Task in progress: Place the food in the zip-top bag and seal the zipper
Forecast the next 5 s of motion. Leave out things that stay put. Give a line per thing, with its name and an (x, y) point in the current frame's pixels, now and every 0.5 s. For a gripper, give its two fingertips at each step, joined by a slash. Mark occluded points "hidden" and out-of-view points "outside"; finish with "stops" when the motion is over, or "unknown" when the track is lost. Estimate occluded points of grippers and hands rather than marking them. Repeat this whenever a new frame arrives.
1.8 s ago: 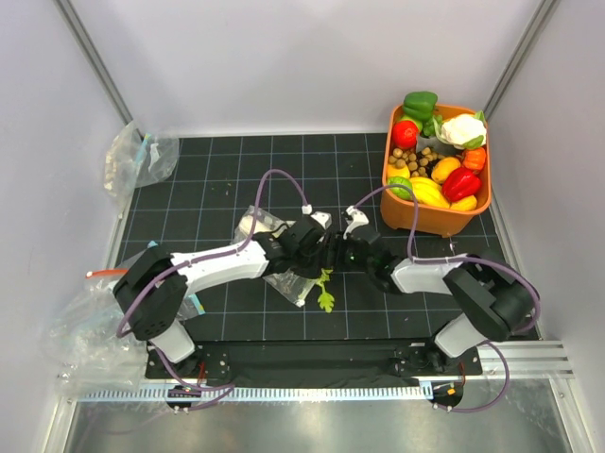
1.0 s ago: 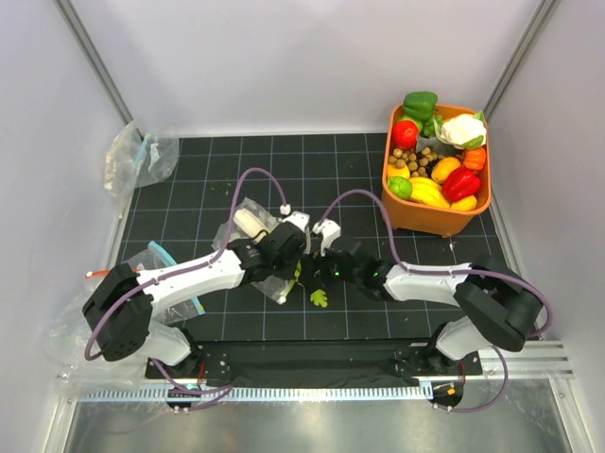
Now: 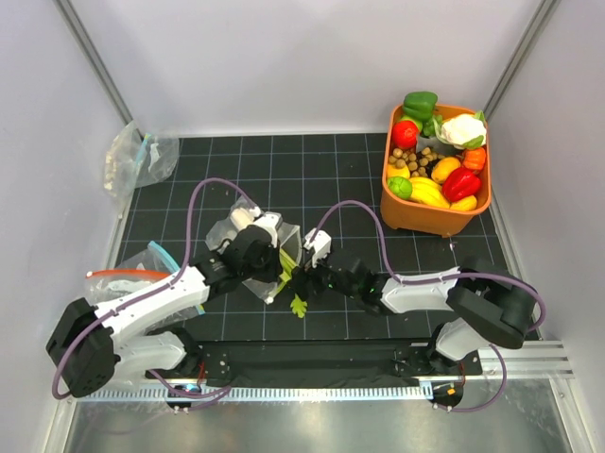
clear polka-dot zip-top bag: (253, 247) (253, 248) (253, 246) (250, 247) (247, 261) (259, 264) (275, 263) (262, 261) (251, 259) stops
green celery stalk: (270, 252) (271, 254) (276, 249) (274, 253) (272, 266) (279, 267) (290, 274) stops
robot's right gripper: (288, 282)/(309, 262) (287, 284)/(306, 268) (298, 268)/(300, 267) (294, 281)/(295, 279) (297, 279)/(298, 277) (296, 283)/(296, 282) (302, 287)/(302, 285) (305, 264)/(306, 263) (307, 270)/(325, 255) (298, 296)/(314, 271) (299, 289)/(310, 273)

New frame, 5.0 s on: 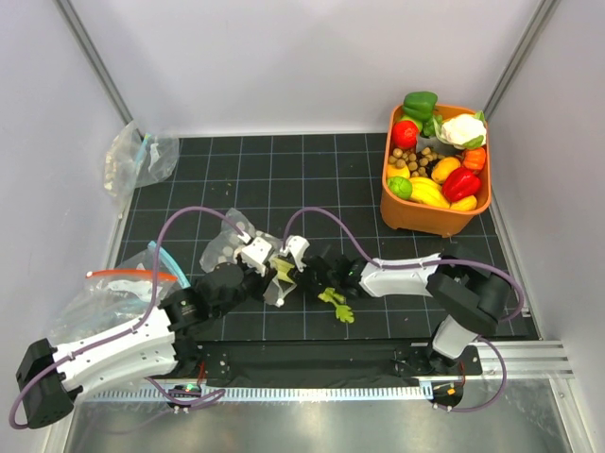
clear polka-dot zip-top bag: (247, 257) (241, 247) (253, 263) (264, 274) (269, 277) (266, 275) (268, 276) (268, 276) (268, 276) (270, 278) (272, 279)
green celery stalk: (290, 275) (287, 275) (288, 288) (291, 294) (295, 297) (304, 299) stops
robot's left gripper: (276, 270)/(276, 270) (278, 272)/(278, 272) (291, 280)/(291, 280) (296, 287)/(296, 287) (300, 292)/(300, 292) (301, 290)/(301, 290) (301, 293)/(301, 293) (304, 290)/(304, 290) (306, 292)/(306, 292) (311, 296)/(311, 296) (312, 298)/(312, 298)
robot's right gripper: (300, 288)/(309, 275) (301, 283)/(303, 280) (298, 295)/(300, 290) (296, 300)/(298, 295) (308, 306)/(314, 291) (297, 303)/(309, 276) (315, 288)/(342, 274) (340, 292)/(368, 295) (326, 292)/(334, 294) (327, 279)/(327, 279) (323, 283)/(353, 277)

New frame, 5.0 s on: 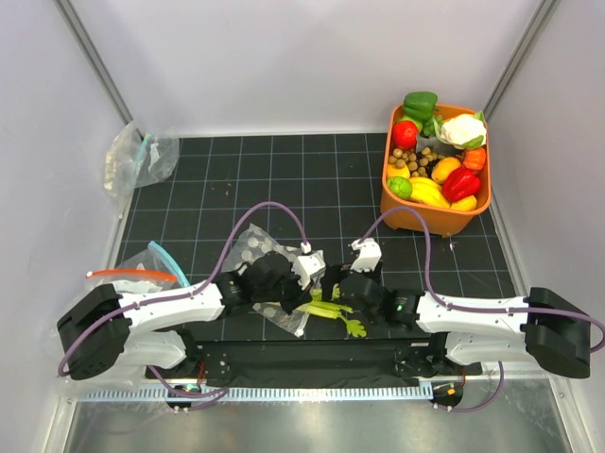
clear polka-dot zip-top bag: (272, 279) (272, 279) (273, 279) (273, 280) (282, 274) (302, 263) (315, 261) (317, 259) (319, 249) (317, 235) (318, 242)
green celery stalk: (307, 303) (306, 303) (307, 303) (307, 303) (309, 300) (315, 293) (319, 290) (321, 288) (316, 277) (298, 258) (298, 262)
robot's left gripper: (312, 298)/(312, 298) (307, 299)/(307, 299) (307, 300)/(307, 300) (308, 301)/(308, 301) (307, 300)/(310, 305) (298, 288)/(306, 301) (258, 269)/(290, 274) (270, 275)/(299, 265) (290, 249)/(295, 246) (297, 222)/(302, 222) (268, 231)/(298, 233)
robot's right gripper: (323, 280)/(353, 276) (323, 295)/(350, 277) (333, 258)/(357, 247) (313, 259)/(332, 253) (318, 255)/(318, 255) (360, 256)/(361, 256) (367, 259)/(368, 259) (367, 258)/(368, 259) (364, 259)/(365, 260) (313, 287)/(325, 281) (314, 282)/(332, 271)

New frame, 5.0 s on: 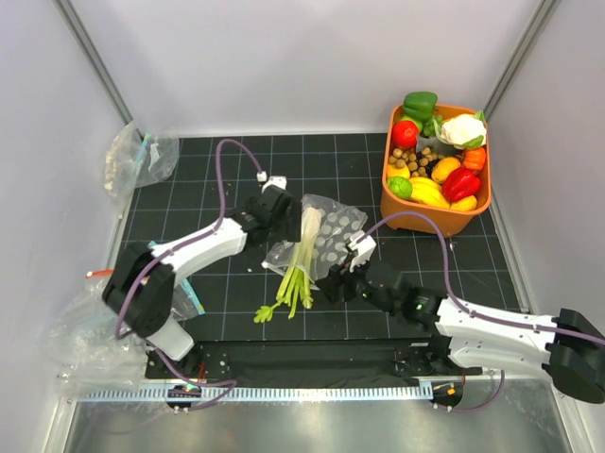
green celery stalk: (298, 262) (300, 263) (300, 263) (305, 266) (308, 269) (309, 270) (308, 270) (307, 269) (308, 270) stops
robot's left gripper: (264, 232)/(295, 233) (252, 261)/(282, 261) (266, 255)/(293, 253) (284, 258)/(290, 257) (286, 258)/(286, 258) stops
robot's right gripper: (316, 282)/(335, 270) (326, 277)/(347, 264) (325, 281)/(347, 269) (329, 279)/(349, 271) (291, 297)/(316, 278) (284, 300)/(306, 286) (299, 290)/(327, 277) (302, 293)/(331, 283) (303, 293)/(315, 289) (311, 296)/(312, 296) (318, 284)/(319, 283)

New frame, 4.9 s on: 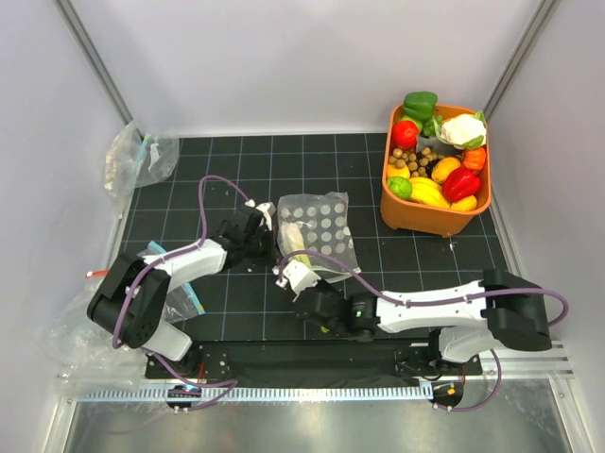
clear polka-dot zip-top bag: (316, 236) (319, 238) (319, 234) (311, 229) (312, 234) (307, 242) (307, 247) (305, 252) (308, 253) (311, 251) (310, 247)
green celery stalk: (306, 275) (311, 267) (313, 253) (312, 246) (314, 249) (310, 250) stops
robot's left gripper: (284, 261)/(284, 261) (288, 264)/(288, 264) (290, 267)/(290, 267) (293, 270)/(293, 270) (297, 276)/(297, 276) (305, 291)/(305, 291) (310, 296)/(310, 296) (314, 300)/(314, 300) (318, 301)/(318, 301) (315, 291)/(315, 291) (311, 291)/(311, 291)
robot's right gripper: (315, 287)/(317, 285) (323, 282)/(325, 280) (324, 266)/(325, 265) (324, 249)/(325, 248) (328, 252)/(329, 250) (334, 245)/(336, 243) (337, 243)/(338, 242) (334, 243)/(337, 243) (335, 243)/(337, 243) (339, 256)/(341, 257) (336, 256)/(341, 258)

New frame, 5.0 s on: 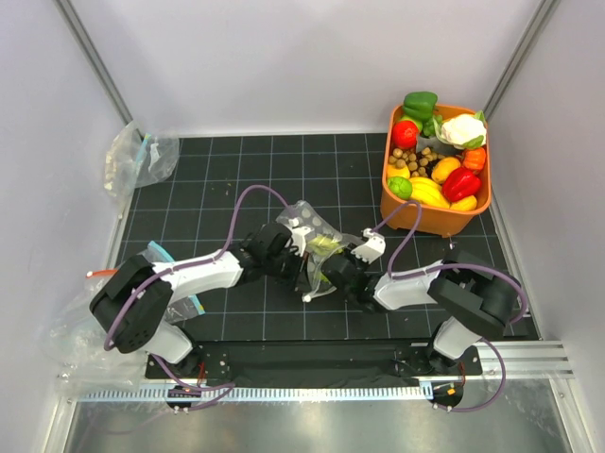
clear polka-dot zip-top bag: (310, 246) (301, 246) (291, 235) stops
red tomato: (405, 134) (405, 134) (405, 134) (405, 134) (405, 134) hidden hidden hidden (409, 133) (418, 137) (421, 150)
robot's left gripper: (311, 290)/(311, 290) (310, 290)/(310, 290) (300, 277)/(300, 277) (291, 272)/(291, 272) stops
robot's right gripper: (338, 257)/(340, 258) (331, 253)/(341, 257) (324, 240)/(352, 247) (343, 212)/(377, 216) (389, 160)/(420, 175) (398, 158)/(426, 176) (395, 139)/(416, 161) (400, 121)/(417, 145) (405, 126)/(417, 146) (422, 106)/(439, 126) (395, 157)/(414, 171)

